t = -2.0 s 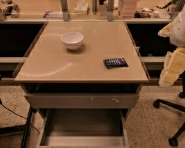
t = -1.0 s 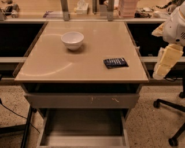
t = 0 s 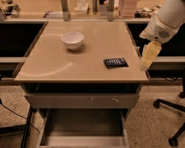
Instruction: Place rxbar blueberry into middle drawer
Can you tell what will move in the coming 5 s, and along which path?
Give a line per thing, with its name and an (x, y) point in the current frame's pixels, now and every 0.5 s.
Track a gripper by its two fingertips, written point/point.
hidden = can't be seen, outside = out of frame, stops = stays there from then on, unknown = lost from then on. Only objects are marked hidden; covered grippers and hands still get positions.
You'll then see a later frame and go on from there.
dark blue rxbar blueberry bar: (116, 63) (116, 63) (116, 63) (116, 63) (116, 63) (116, 64) (115, 66) (115, 66) (116, 67) (130, 66) (140, 61)
robot gripper with yellow fingers: (143, 69)/(140, 36) (138, 72)/(138, 40) (129, 73)/(128, 44) (121, 75)/(119, 50) (118, 74)/(117, 54) (115, 72)/(116, 57) (115, 70)/(116, 60) (115, 70)/(115, 61) (115, 71)/(116, 61) (129, 70)/(129, 61) (139, 64)/(139, 56)

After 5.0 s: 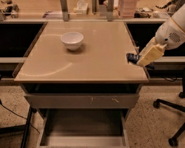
dark blue rxbar blueberry bar: (140, 61) (143, 68) (147, 85) (143, 107) (133, 131) (133, 132) (130, 133) (119, 134) (112, 134) (113, 134) (110, 134)
robot gripper with yellow fingers: (139, 64)/(139, 56) (141, 72)/(141, 63) (145, 88)/(145, 79) (141, 111)/(142, 101) (130, 135)/(132, 125) (131, 136)/(132, 126) (128, 136)/(130, 127) (117, 138)/(120, 129) (109, 137)/(112, 129) (110, 137)/(113, 129) (108, 136)/(111, 129)

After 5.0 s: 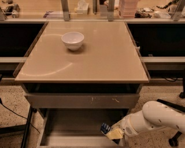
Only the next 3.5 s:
dark blue rxbar blueberry bar: (110, 134) (106, 133) (103, 136) (102, 139) (100, 141) (100, 142) (101, 142) (102, 143)
robot gripper with yellow fingers: (108, 136)/(111, 129) (104, 136)/(107, 129) (100, 138)/(103, 132) (99, 141)/(101, 135) (98, 144)/(100, 137) (98, 144)/(100, 138) (98, 144)/(100, 137) (96, 147)/(101, 131)

